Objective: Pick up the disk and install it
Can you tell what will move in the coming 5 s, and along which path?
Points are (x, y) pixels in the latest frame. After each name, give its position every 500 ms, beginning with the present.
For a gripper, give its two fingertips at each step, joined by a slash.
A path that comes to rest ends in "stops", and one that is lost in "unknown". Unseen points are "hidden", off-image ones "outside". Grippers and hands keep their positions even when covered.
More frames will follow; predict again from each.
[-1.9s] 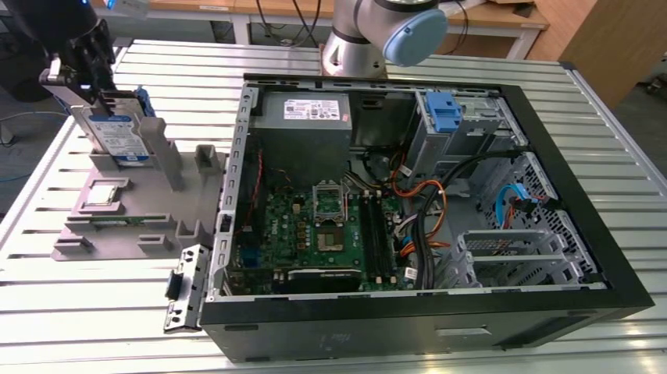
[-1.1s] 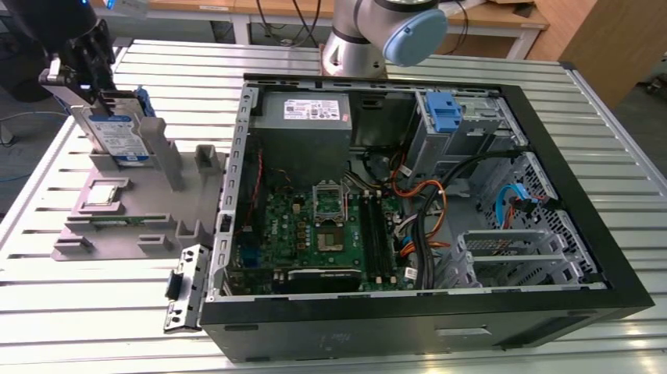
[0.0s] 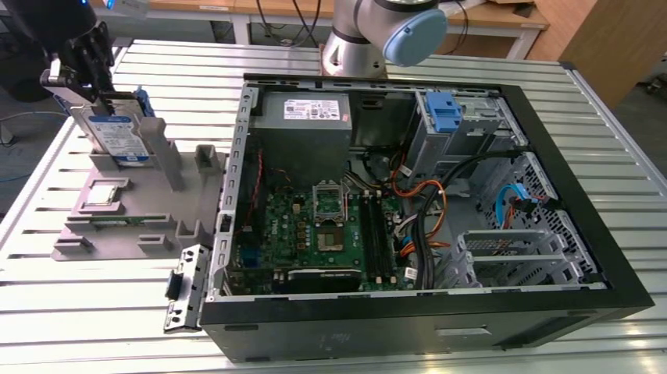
hard disk in blue caddy: (119, 131) (119, 131) (119, 131) (118, 130) (117, 128) (114, 122) (110, 116) (105, 106) (101, 97) (99, 94) (98, 92)
gripper: (109, 107)/(103, 119) (109, 107)/(103, 119) (109, 107)/(103, 119) (109, 107)/(103, 118) (107, 103)/(101, 115) (104, 97)/(97, 109) (99, 89)/(93, 101) (94, 78)/(87, 90) (87, 66)/(80, 78) stops

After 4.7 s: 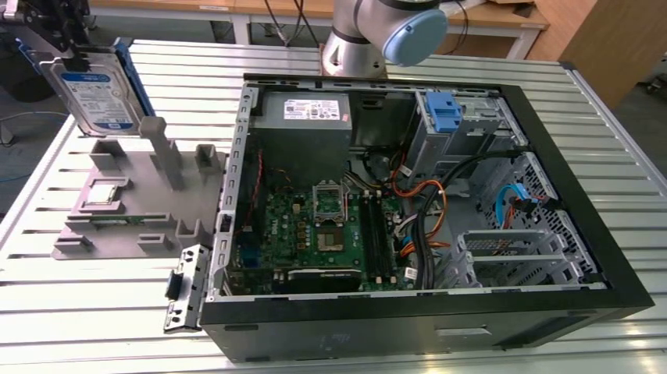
gripper: (85, 63)/(78, 75) (85, 62)/(78, 74) (85, 62)/(77, 73) (84, 60)/(77, 72) (84, 60)/(76, 72) (84, 60)/(76, 72) (84, 59)/(76, 71) (83, 58)/(75, 70) (82, 56)/(74, 68) (80, 53)/(73, 65) (79, 51)/(71, 63)

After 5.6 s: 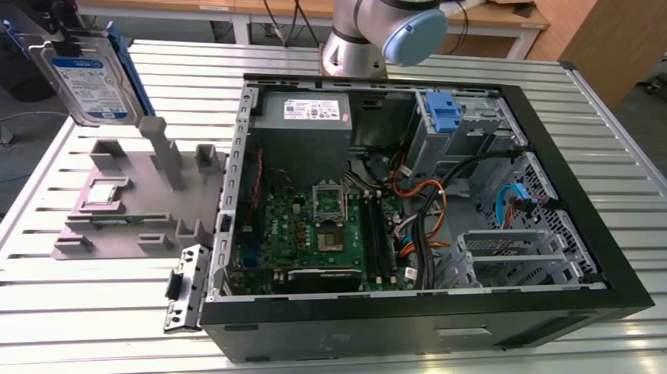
hard disk in blue caddy: (92, 80) (90, 78) (89, 75) (88, 72) (88, 72) (86, 70) (85, 68) (84, 66) (83, 65) stops
gripper: (77, 48)/(70, 60) (76, 45)/(68, 57) (74, 41)/(66, 53) (72, 38)/(64, 50) (72, 38)/(64, 50) (71, 37)/(63, 48) (70, 34)/(61, 45) (69, 32)/(60, 44) (68, 30)/(59, 42) stops

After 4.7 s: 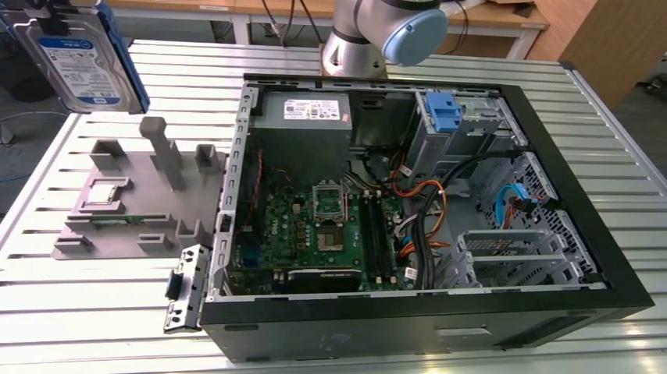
hard disk in blue caddy: (82, 62) (81, 60) (80, 58) (80, 57) (79, 55) (79, 55) (79, 54) (77, 51) (75, 47) (73, 43) (71, 38)
gripper: (67, 28)/(58, 40) (65, 25)/(56, 37) (65, 24)/(56, 36) (64, 23)/(55, 34) (62, 20)/(53, 31) (62, 20)/(53, 31) (62, 19)/(53, 31) (60, 16)/(51, 28) (56, 9)/(47, 20) (53, 3)/(44, 14) outside/(42, 11)

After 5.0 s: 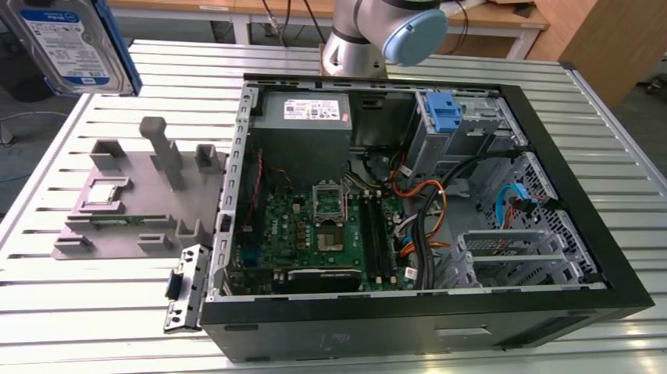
hard disk in blue caddy: (71, 38) (70, 37) (70, 36) (69, 34) (67, 30) (65, 25) (62, 19) (59, 14) stops
gripper: outside/(42, 11) outside/(41, 10) outside/(40, 8) outside/(38, 5) outside/(36, 1) outside outside outside stops

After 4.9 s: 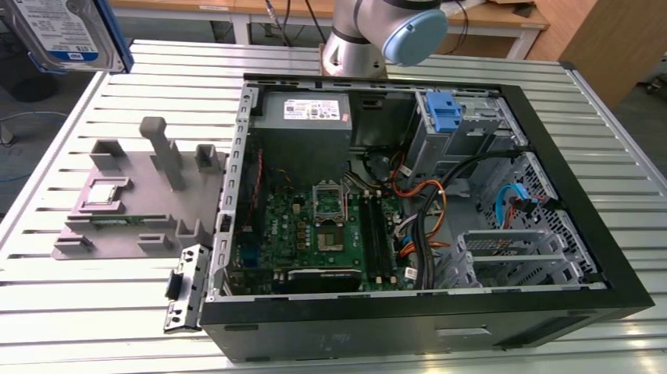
hard disk in blue caddy: (59, 11) (62, 11) (66, 11) (69, 11) (70, 11) stops

